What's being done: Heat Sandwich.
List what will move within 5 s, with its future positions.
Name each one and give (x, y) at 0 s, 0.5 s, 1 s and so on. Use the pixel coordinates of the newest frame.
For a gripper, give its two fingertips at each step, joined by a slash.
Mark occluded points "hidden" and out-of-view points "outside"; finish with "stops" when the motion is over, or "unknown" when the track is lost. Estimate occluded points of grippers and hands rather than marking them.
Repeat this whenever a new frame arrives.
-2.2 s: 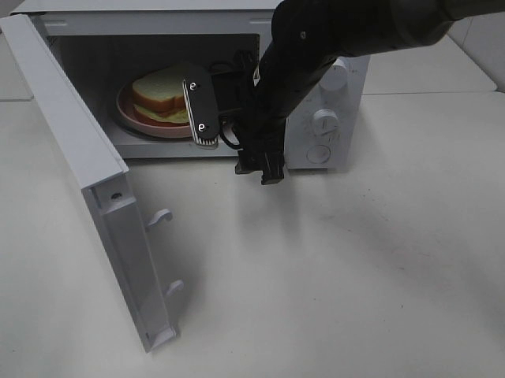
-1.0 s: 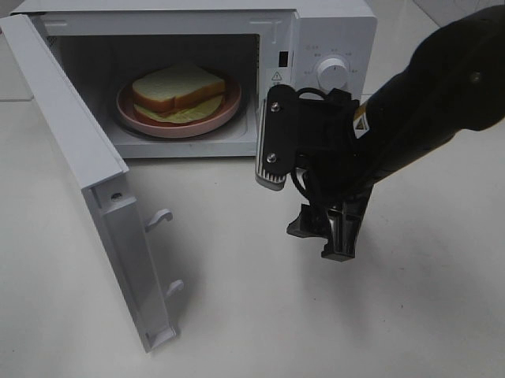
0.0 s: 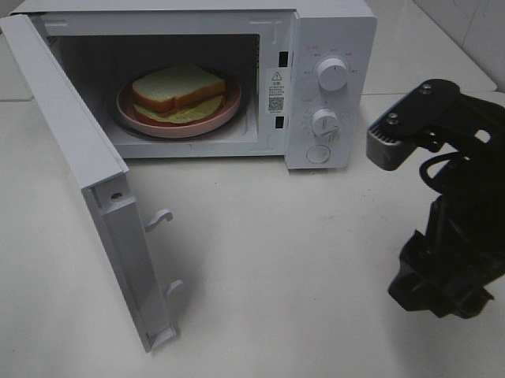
right gripper: (391, 291)/(442, 197) (481, 319)/(494, 295) outside outside outside outside outside outside outside outside outside

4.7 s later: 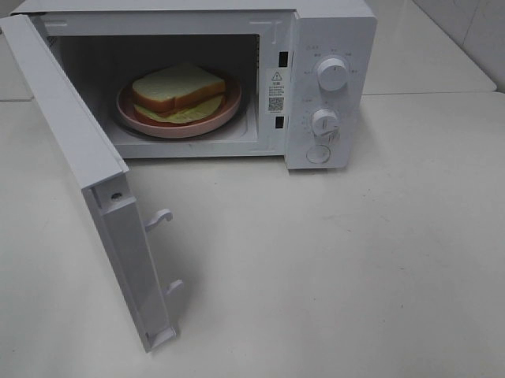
white microwave door: (85, 169) (85, 169) (85, 169) (85, 169) (85, 169) (88, 169) (155, 124) (161, 101) (161, 102) (161, 99) (161, 97)
left gripper: outside outside outside outside outside (36, 123)/(42, 128) (101, 128)/(107, 134) (157, 103)/(163, 108) (208, 83)/(215, 86) (229, 74)/(236, 77) (238, 74)/(245, 77)

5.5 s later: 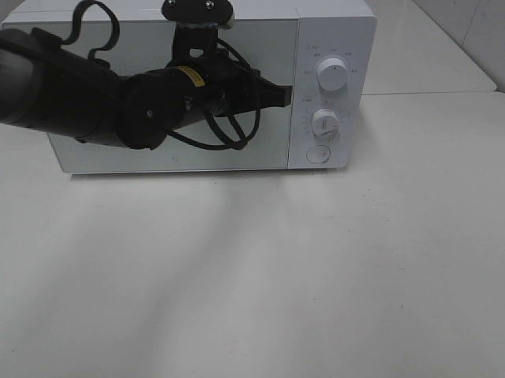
left gripper: (246, 74)/(254, 76) (204, 132)/(241, 144) (161, 191)/(228, 212) (78, 206)/(159, 218) outside outside outside outside outside outside outside

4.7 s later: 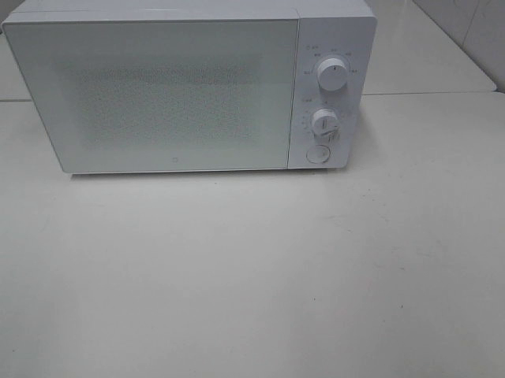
right gripper: outside outside outside outside outside outside (490, 104)/(501, 105) (438, 113)/(478, 115) (386, 121)/(452, 123) (344, 124)/(407, 126) (312, 123)/(375, 124)

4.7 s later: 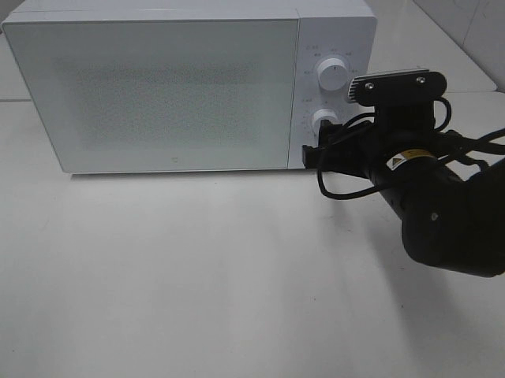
right gripper: (324, 126)/(387, 128) (302, 120)/(364, 122) (294, 123)/(356, 123) (292, 125)/(353, 124) (298, 121)/(353, 121) (311, 122)/(340, 122) (313, 121)/(337, 124) (314, 118)/(335, 127) (319, 114)/(331, 132) (325, 112)/(326, 134) (328, 112)/(322, 134)

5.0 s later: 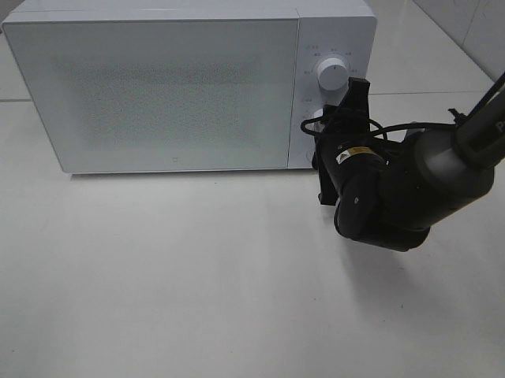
right gripper: (328, 112)/(322, 134) (327, 107)/(322, 141) (326, 102)/(325, 154) (318, 109)/(342, 188) (312, 143)/(364, 192) (328, 177)/(390, 200) (364, 209)/(422, 230) (422, 244)/(463, 264) (495, 276)/(503, 295) outside outside

